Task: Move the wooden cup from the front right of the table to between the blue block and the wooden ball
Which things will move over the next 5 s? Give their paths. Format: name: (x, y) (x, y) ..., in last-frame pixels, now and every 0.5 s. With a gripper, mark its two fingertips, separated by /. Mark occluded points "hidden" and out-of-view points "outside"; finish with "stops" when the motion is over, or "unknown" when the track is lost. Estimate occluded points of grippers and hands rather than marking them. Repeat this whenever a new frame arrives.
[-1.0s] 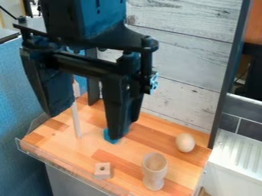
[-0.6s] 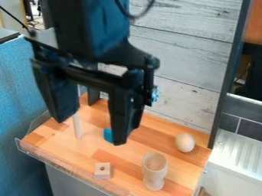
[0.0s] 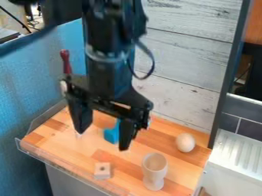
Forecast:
wooden cup: (154, 171) (154, 171) (154, 171) (154, 171) (154, 171) (155, 171) (156, 172) (156, 173) (157, 172) (157, 171) (157, 164)
black robot gripper: (81, 133)/(123, 150) (99, 142)/(134, 157) (109, 150)/(140, 164) (118, 157)/(147, 170) (125, 159)/(154, 172) (132, 162)/(161, 173) (136, 162)/(165, 173) (140, 163)/(168, 174) (139, 165)/(168, 176) (138, 167)/(168, 178) (139, 162)/(168, 173)

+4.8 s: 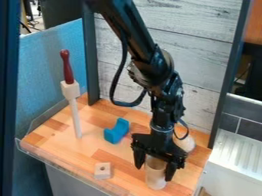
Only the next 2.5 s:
wooden cup: (157, 171) (158, 154) (159, 137) (155, 135) (150, 133) (146, 131)
black robot gripper: (138, 169)/(168, 181) (141, 152)/(169, 161) (143, 135)/(171, 142) (140, 131)/(168, 136) (137, 126)/(164, 130) (134, 121)/(160, 124)

